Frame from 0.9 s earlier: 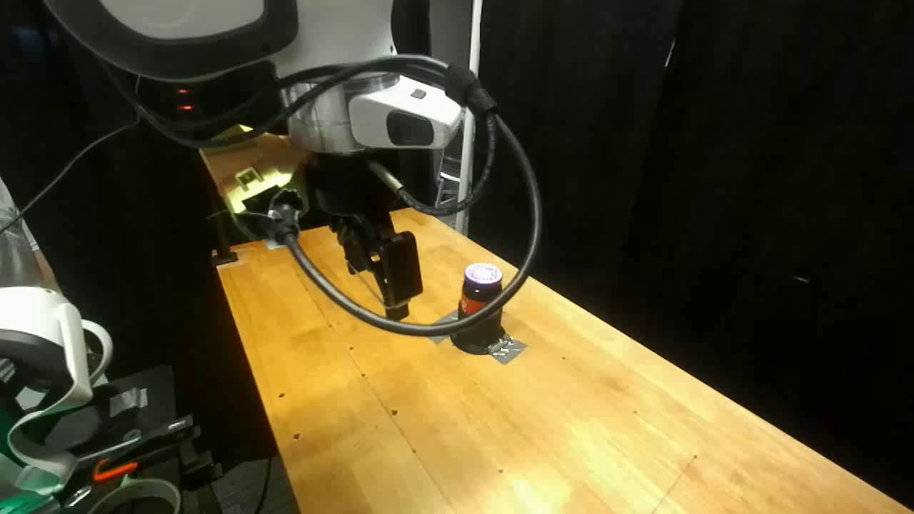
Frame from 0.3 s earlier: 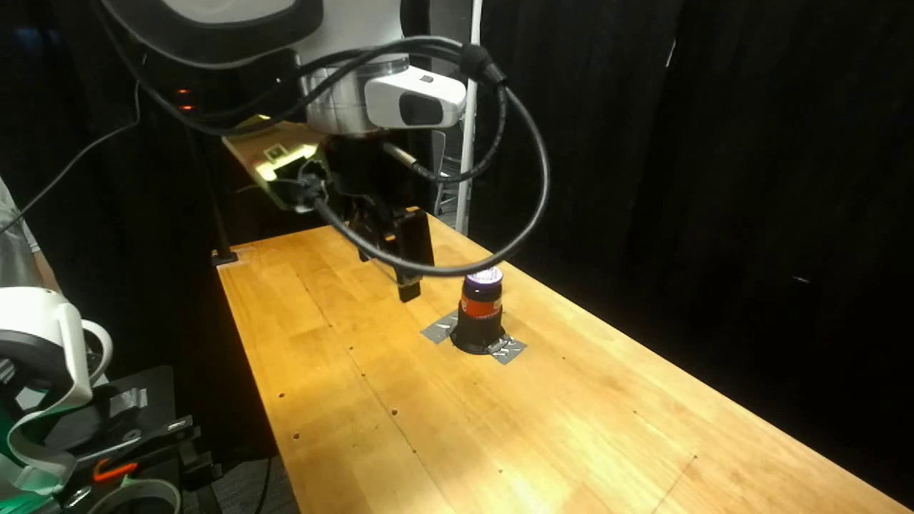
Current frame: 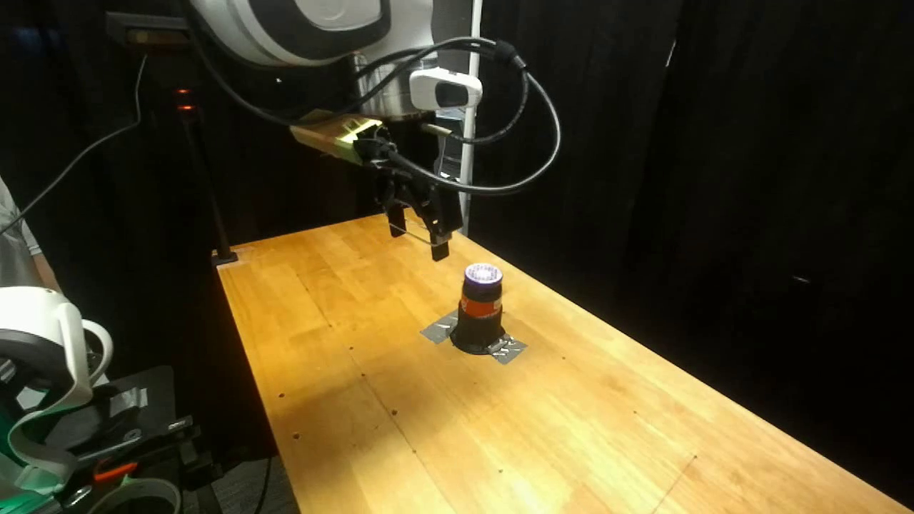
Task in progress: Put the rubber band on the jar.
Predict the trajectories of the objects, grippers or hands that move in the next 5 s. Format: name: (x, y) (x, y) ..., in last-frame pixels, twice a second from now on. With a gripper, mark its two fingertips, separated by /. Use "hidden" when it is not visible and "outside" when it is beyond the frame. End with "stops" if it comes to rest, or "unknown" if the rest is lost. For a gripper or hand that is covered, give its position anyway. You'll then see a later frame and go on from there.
thin rubber band: (418, 237) (465, 241) (496, 254) (504, 267) (499, 277) (489, 283) (482, 284) stops
gripper: (441, 258)/(401, 236) (484, 257)/(447, 242) (515, 269)/(478, 255) (523, 282)/(487, 267) (519, 297)/(484, 278) (504, 301)/(472, 280) (497, 303)/(466, 279) (493, 308)/(461, 281) (488, 311)/(455, 281) (485, 311)/(451, 280) (490, 307)/(457, 273)

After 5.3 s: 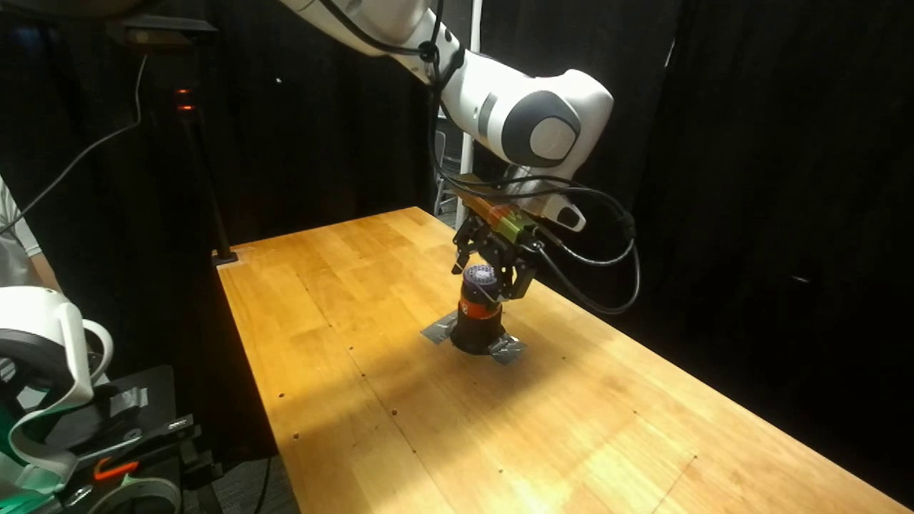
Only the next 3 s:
thin rubber band: (477, 287) (460, 303) (466, 305) (472, 304) (475, 301) stops
gripper: (489, 310)/(457, 276) (467, 324)/(437, 296) (452, 320)/(440, 311) (461, 320)/(457, 316) (469, 318)/(465, 313) (459, 286)/(455, 281) (459, 266)/(455, 261)

